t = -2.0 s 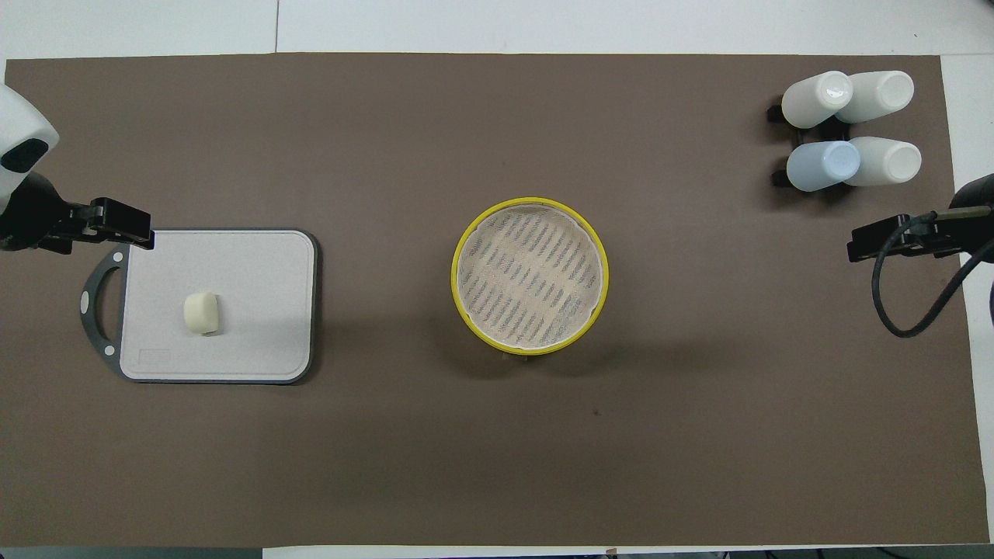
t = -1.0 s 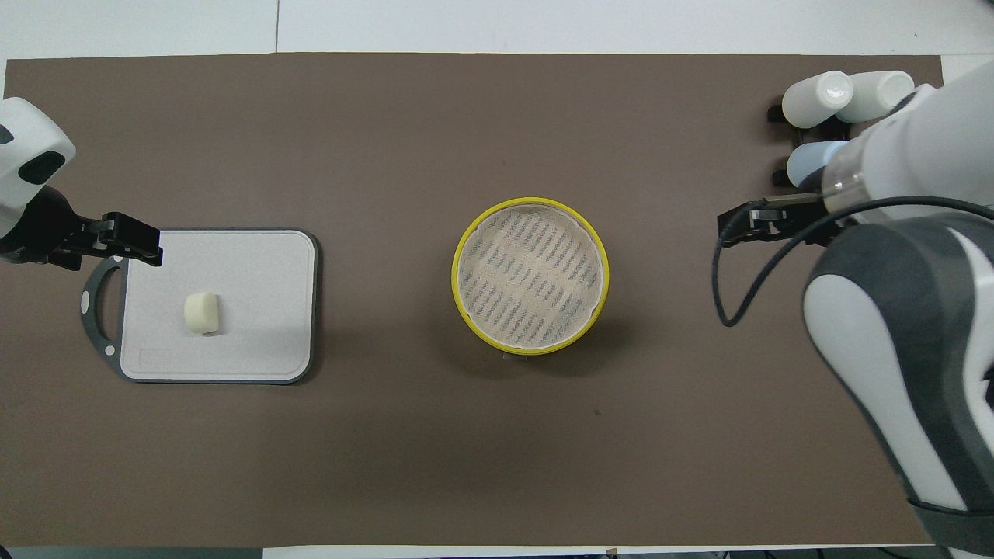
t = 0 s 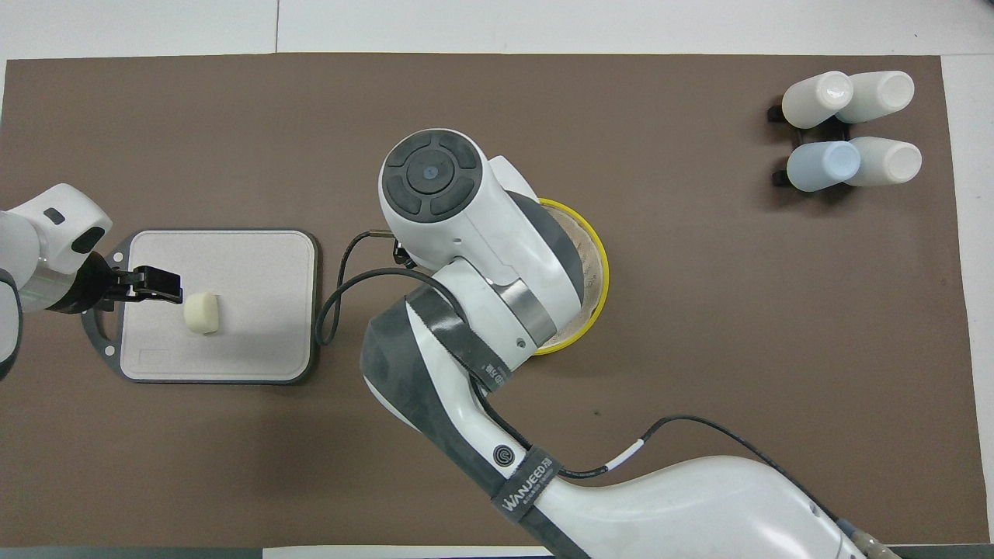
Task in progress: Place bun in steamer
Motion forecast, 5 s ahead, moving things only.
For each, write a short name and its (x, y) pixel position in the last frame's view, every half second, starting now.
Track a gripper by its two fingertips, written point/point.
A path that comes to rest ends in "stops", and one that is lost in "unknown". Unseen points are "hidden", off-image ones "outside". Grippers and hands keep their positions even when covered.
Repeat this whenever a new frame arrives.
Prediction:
white bun: (202, 312) (202, 312) (202, 312) (202, 312) (202, 312) (215, 295) (339, 251) (463, 256) hidden hidden hidden
yellow-rimmed steamer lid: (530, 275) (530, 275) (530, 275) (533, 277) (538, 280) hidden (809, 158) (839, 168) (837, 173) stops
robot's left gripper: (174, 293)/(109, 301) (210, 308)/(152, 318) (222, 305)/(167, 317) (222, 307)/(179, 317) (215, 312)/(192, 317) (223, 290)/(201, 296) (351, 238)/(328, 250) (475, 246)/(454, 259) (525, 260)/(506, 271) (539, 289)/(519, 298) (548, 276)/(506, 297)
robot's right gripper: (497, 272)/(432, 265) (474, 274)/(410, 270) (481, 281)/(420, 278) (470, 286)/(440, 284) (460, 292)/(454, 291) (571, 221)/(564, 221) (746, 170)/(739, 171) (770, 180)/(763, 181) (768, 185)/(761, 186) stops

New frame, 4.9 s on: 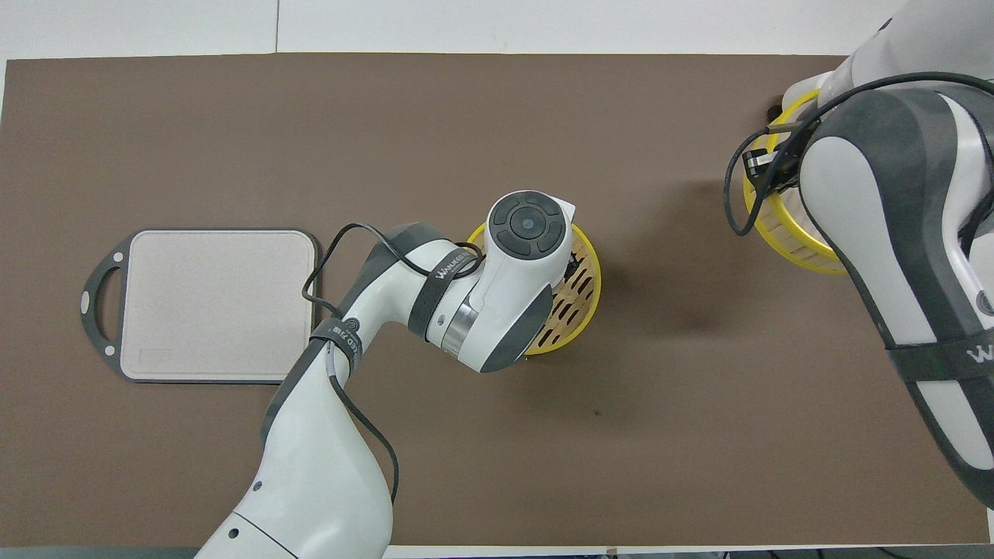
yellow-rimmed steamer lid: (837, 180) (833, 180) (784, 197) hidden hidden (529, 283) (528, 281) stops
robot's left gripper: (547, 281)/(510, 299) (470, 223)/(416, 261) (284, 214)/(216, 247) (180, 259)/(103, 283) (171, 272)/(95, 289) (169, 273)/(90, 287) (169, 273)/(89, 286) (166, 272)/(86, 285) (170, 272)/(90, 285) (172, 253)/(92, 265) (171, 241)/(92, 253)
robot's right gripper: (769, 192)/(761, 193) (764, 192)/(757, 193) (715, 198)/(707, 198) (564, 235)/(557, 234) (470, 274)/(464, 273) (459, 272)/(453, 271) (460, 268)/(454, 267) (460, 266)/(454, 265) (459, 263)/(452, 261) (493, 257)/(441, 244) (716, 205)/(638, 211)

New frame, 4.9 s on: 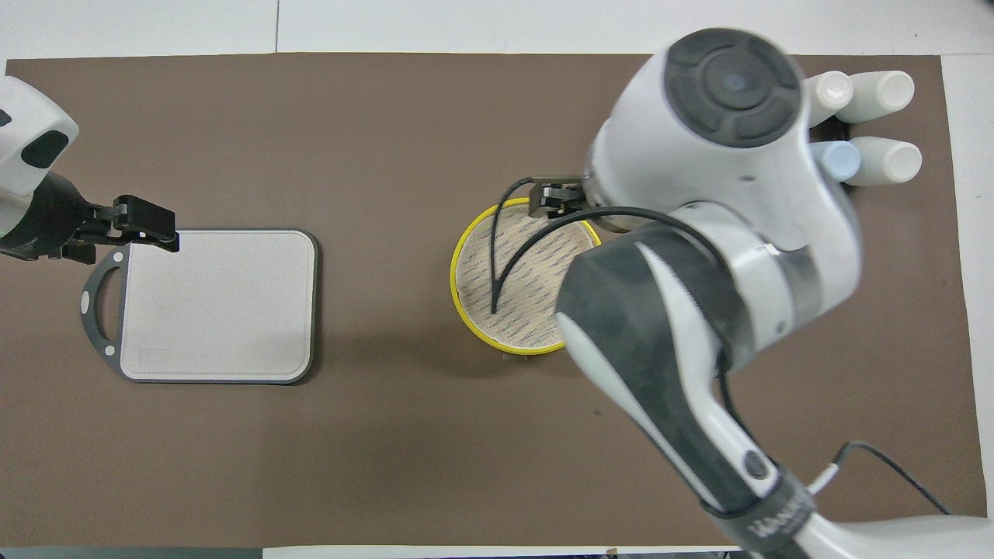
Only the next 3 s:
robot's right gripper: (644, 220)/(569, 217) (881, 211)/(801, 221) (929, 243)/(852, 247) (934, 237)/(856, 241) (948, 231)/(868, 234) (945, 241)/(867, 243) (946, 240)/(867, 243)

